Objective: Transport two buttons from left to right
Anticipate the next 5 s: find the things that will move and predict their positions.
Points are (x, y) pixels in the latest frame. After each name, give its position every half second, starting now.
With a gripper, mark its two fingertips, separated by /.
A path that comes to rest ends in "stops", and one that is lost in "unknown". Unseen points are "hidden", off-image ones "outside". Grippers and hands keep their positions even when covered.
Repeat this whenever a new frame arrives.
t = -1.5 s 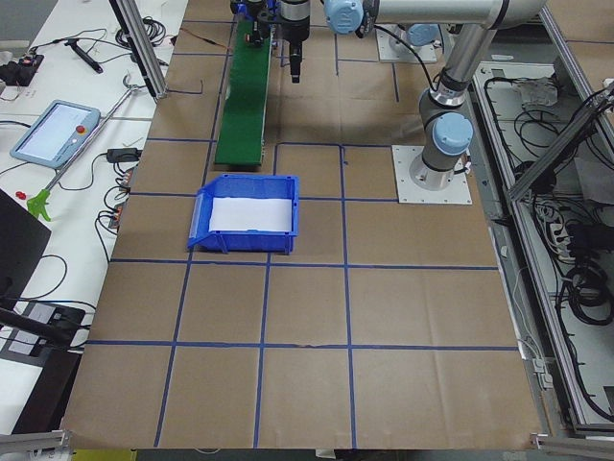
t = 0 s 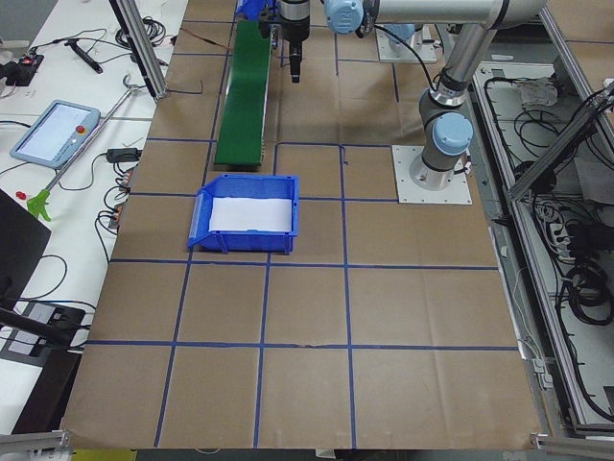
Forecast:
robot's right gripper: outside outside (269, 3)/outside (270, 5)/(269, 0) (266, 3)/outside outside outside outside outside outside outside

